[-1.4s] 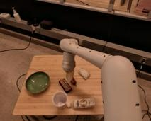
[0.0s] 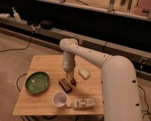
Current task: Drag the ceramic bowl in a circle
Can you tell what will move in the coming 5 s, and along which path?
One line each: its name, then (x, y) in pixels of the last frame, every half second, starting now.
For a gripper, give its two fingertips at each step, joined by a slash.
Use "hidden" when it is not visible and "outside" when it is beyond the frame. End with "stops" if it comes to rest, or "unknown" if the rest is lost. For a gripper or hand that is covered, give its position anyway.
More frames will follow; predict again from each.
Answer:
robot's right gripper: (71, 82)/(69, 83) (71, 82)/(69, 83) (71, 80)/(68, 81) (63, 69)/(62, 70) (60, 69)/(57, 71) (60, 69)/(57, 71) (50, 73)/(50, 73) (50, 69)/(44, 72) (51, 68)/(41, 74) (51, 69)/(41, 74) (50, 72)/(41, 77)

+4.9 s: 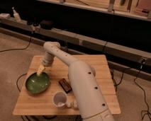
green ceramic bowl: (38, 83) (41, 80) (44, 78) (48, 76) (59, 69) (54, 67) (45, 70) (41, 76) (46, 81) (52, 78) (59, 72)
dark red pepper: hidden hidden hidden (72, 80) (72, 80) (72, 80) hidden hidden (72, 80) (72, 80) (76, 80)
robot's right gripper: (50, 71)/(41, 77) (48, 75)/(44, 77) (51, 75)/(50, 75) (59, 72)/(59, 73) (70, 66)/(70, 66) (64, 63)/(63, 63) (53, 64)/(52, 65) (50, 71)/(50, 71) (58, 76)/(58, 76) (62, 77)/(62, 77) (70, 77)/(70, 77)

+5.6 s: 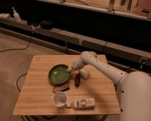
green ceramic bowl: (59, 75) (54, 72) (48, 71) (42, 78) (50, 81) (60, 76) (61, 69) (54, 68) (48, 74) (44, 79) (53, 79)
small dark printed box: (61, 88) (61, 88) (61, 88) (62, 88) (64, 88) (67, 88) (67, 88) (67, 88) (67, 88) (68, 88) (70, 88)
robot's right gripper: (71, 71)/(70, 71) (68, 66)/(67, 66) (58, 68)/(57, 68) (52, 73)/(52, 73) (61, 76)/(60, 76) (72, 73)/(71, 73) (72, 66)/(71, 66) (61, 63)/(61, 63) (52, 68)/(52, 68) (55, 75)/(54, 76) (64, 78)/(63, 78)

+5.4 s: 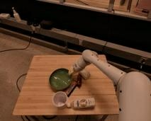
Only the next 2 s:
green ceramic bowl: (61, 79) (57, 74) (54, 68) (44, 73) (46, 80)
robot's right gripper: (72, 75)/(71, 75) (73, 69)/(72, 69) (66, 65)/(66, 65) (55, 70)/(54, 70) (57, 76)/(56, 76)

